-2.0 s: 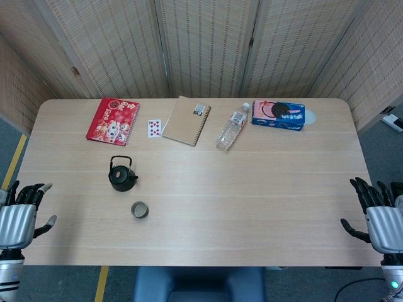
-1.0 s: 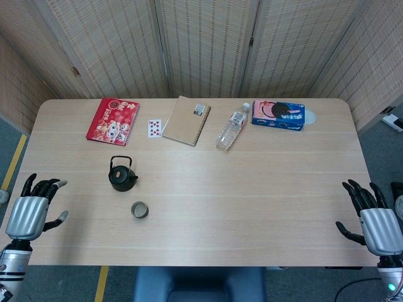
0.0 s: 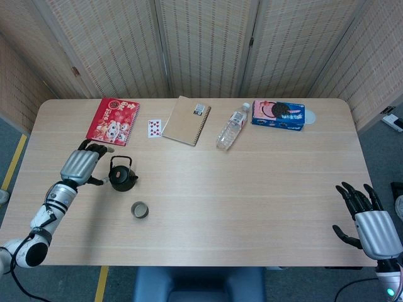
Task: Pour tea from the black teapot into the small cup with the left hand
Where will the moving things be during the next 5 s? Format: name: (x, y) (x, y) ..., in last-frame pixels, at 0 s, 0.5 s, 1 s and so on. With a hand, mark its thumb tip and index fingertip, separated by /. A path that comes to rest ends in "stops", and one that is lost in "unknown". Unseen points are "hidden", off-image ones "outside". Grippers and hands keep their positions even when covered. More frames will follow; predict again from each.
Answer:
black teapot: (123, 176) (123, 176) (123, 176) (123, 177) (122, 178) (123, 179) (122, 180) (123, 180) (123, 175) (123, 168) (122, 165)
left robot hand: (108, 179)/(113, 150) (124, 167)/(118, 144) (134, 165)/(126, 148) (138, 168)/(130, 154) (138, 172)/(131, 159) (133, 184)/(131, 164) (118, 197)/(128, 164) (117, 198)/(129, 163) (116, 191)/(128, 156) (111, 182)/(121, 148) (109, 184)/(119, 155)

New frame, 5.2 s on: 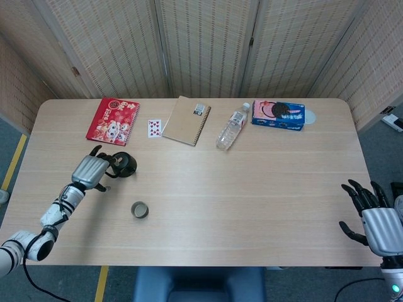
black teapot: (122, 165) (122, 165) (122, 165) (122, 166) (122, 167) (121, 168) (120, 168) (119, 169) (120, 170) (119, 171) (118, 173)
left robot hand: (110, 188)/(120, 160) (110, 192)/(120, 169) (109, 191)/(117, 170) (109, 193)/(117, 171) (110, 195)/(116, 172) (109, 197)/(114, 176) (109, 198)/(112, 178) (112, 195)/(114, 174) (115, 189)/(117, 168) (116, 185)/(117, 167) (117, 183)/(117, 168)

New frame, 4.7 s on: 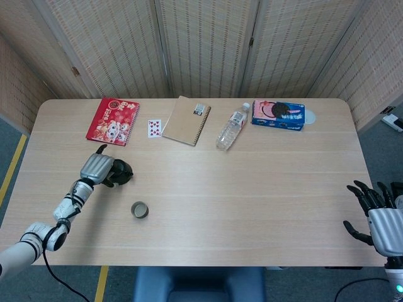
black teapot: (118, 172) (118, 174) (117, 176) (119, 177) (120, 177) (119, 178) (118, 182) (121, 187) (124, 192) stops
left robot hand: (117, 184)/(117, 167) (118, 182)/(117, 168) (122, 182)/(116, 170) (129, 179)/(117, 170) (130, 177)/(118, 171) (127, 177)/(117, 172) (126, 177)/(117, 175) (128, 181)/(120, 179) (134, 189)/(126, 184) (137, 193)/(129, 188) (137, 195)/(129, 189)
right robot hand: (345, 222)/(348, 187) (344, 221)/(348, 186) (344, 221)/(348, 186) (344, 221)/(347, 186) (343, 221)/(346, 186) (343, 221)/(346, 186) (343, 222)/(345, 187) (342, 222)/(345, 187) (344, 219)/(349, 184) (348, 216)/(355, 181) (348, 216)/(355, 182)

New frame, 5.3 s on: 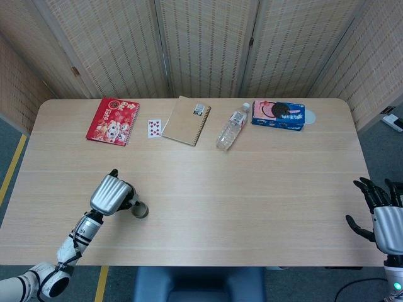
black teapot: (123, 196) (121, 196) (119, 195) (118, 194) (118, 194) (118, 195) (121, 198) (125, 198) (127, 191) (126, 180) (122, 176)
left robot hand: (137, 196)/(129, 189) (136, 196)/(128, 190) (134, 196)/(126, 189) (133, 195)/(125, 189) (133, 195)/(125, 189) (133, 196)/(125, 190) (135, 197)/(126, 191) (135, 193)/(127, 188) (135, 181)/(127, 179) (136, 170)/(125, 169) (134, 165)/(123, 165)

